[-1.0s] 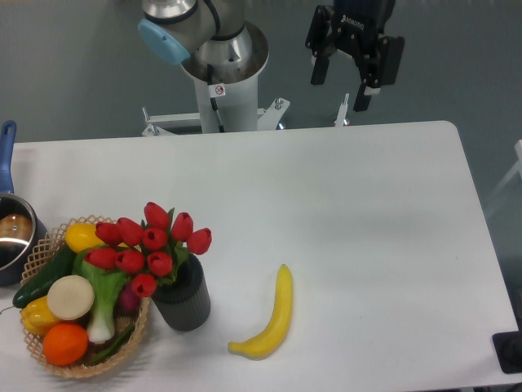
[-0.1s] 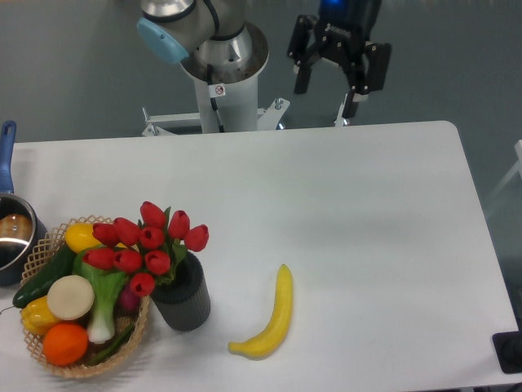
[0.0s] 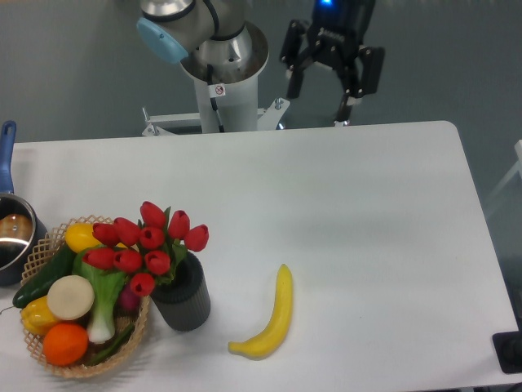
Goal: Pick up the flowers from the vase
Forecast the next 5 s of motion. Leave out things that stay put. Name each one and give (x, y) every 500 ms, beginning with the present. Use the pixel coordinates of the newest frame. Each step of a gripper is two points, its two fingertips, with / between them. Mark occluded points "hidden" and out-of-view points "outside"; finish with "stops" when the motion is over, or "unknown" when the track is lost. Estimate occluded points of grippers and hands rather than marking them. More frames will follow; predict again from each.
red tulip bouquet: (150, 251) (150, 251) (150, 251) (150, 251) (150, 251) (150, 251) (150, 251) (149, 251) (143, 255) (139, 256) (134, 256)
gripper: (338, 119)/(292, 97) (311, 139)/(258, 120) (252, 164)/(207, 137) (225, 187)/(186, 157) (219, 232)/(184, 199) (208, 250)/(174, 214) (200, 261)/(167, 224) (176, 266)/(144, 226) (169, 274)/(138, 233) (163, 277)/(133, 234) (153, 271)/(134, 244)

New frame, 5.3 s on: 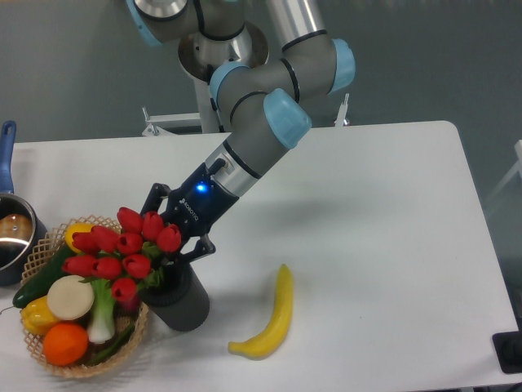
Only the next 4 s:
red tulip bouquet: (130, 255) (131, 255) (135, 241) (130, 225) (123, 214) (119, 204) (139, 205) (181, 206) (211, 206)
gripper: (151, 268)/(136, 247) (156, 262)/(140, 240) (162, 251)/(145, 230) (154, 230)/(137, 208) (151, 220)/(132, 197) (143, 210)/(124, 186) (156, 200)/(136, 176) (185, 196)/(164, 173) (259, 195)/(235, 175)

